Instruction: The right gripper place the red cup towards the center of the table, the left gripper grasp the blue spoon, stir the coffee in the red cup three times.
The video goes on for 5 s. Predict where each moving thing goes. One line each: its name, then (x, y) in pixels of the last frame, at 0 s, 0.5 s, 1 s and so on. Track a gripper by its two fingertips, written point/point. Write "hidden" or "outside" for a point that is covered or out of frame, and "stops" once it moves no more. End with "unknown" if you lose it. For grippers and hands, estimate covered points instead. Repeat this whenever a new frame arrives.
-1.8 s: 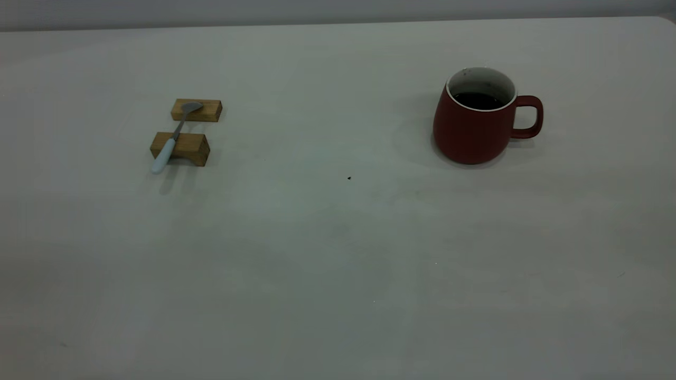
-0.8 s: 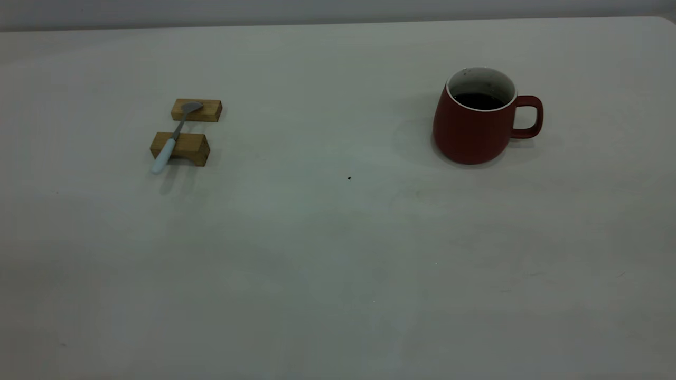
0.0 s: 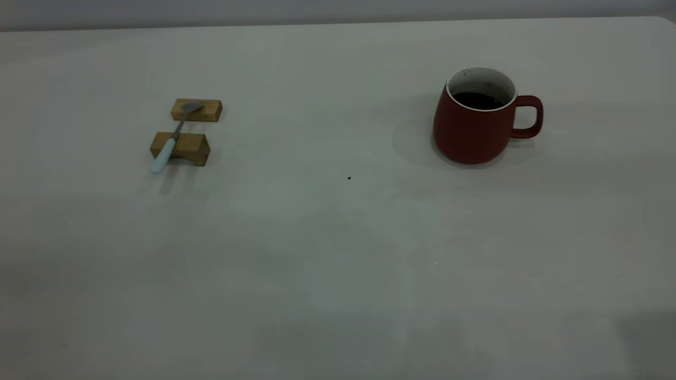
red cup: (482, 116) (482, 116) (482, 116) (475, 115) (461, 112) (402, 114) (350, 117) (344, 119) stops
robot's right gripper: outside (656, 14)/outside (563, 109)/(568, 70) (553, 120)/(553, 83) (515, 138)/(514, 104) (426, 135)/(425, 101) (377, 142)/(376, 105) (400, 121)/(402, 87) outside/(413, 8) outside outside

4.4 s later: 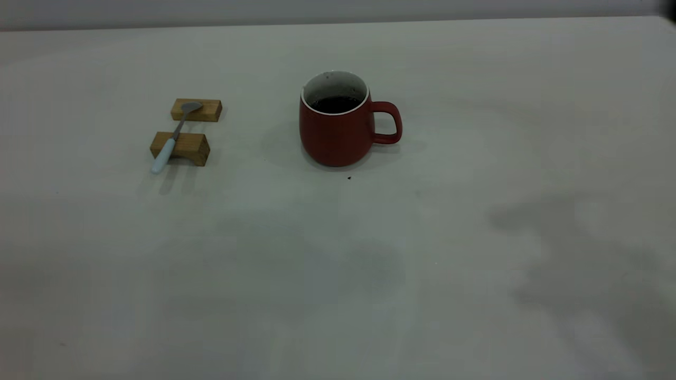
robot's left gripper: outside outside outside outside outside outside outside outside (68, 114)/(116, 114) (129, 151)/(171, 150) (140, 165)/(180, 164)
robot's right gripper: (669, 15)/outside outside outside outside stops

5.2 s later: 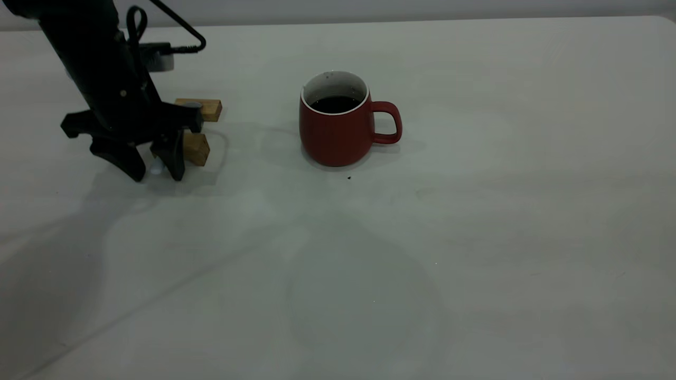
blue-handled spoon: (175, 137) (175, 137) (173, 117) (172, 105) hidden (332, 8) (332, 17) (346, 37) (361, 56) (340, 72) (358, 81)
robot's left gripper: (142, 174)/(182, 174) (148, 176)/(181, 176) (164, 145)/(173, 144) (204, 75)/(214, 70) outside outside outside (376, 58)/(374, 53) (383, 43)/(380, 38) (354, 72)/(352, 67) (388, 69)/(385, 64)

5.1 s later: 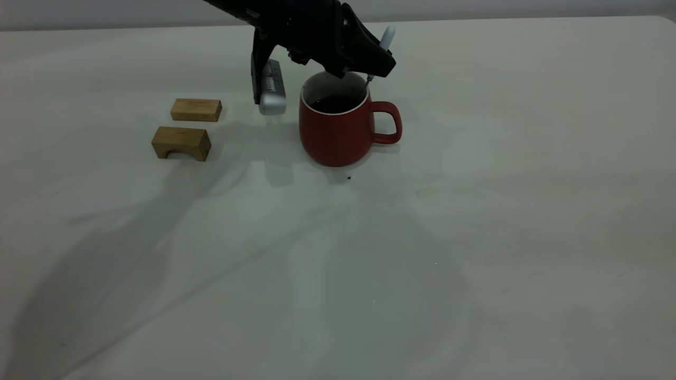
blue-handled spoon: (368, 82) (345, 80) (361, 78) (339, 82) (330, 84) (349, 91) (357, 94) stops
robot's left gripper: (391, 74)/(388, 69) (355, 77)/(353, 72) (388, 65)/(386, 59) (367, 80)/(366, 74) (353, 74)/(351, 69) (353, 89)/(352, 65) (272, 43)/(308, 8) outside outside outside outside

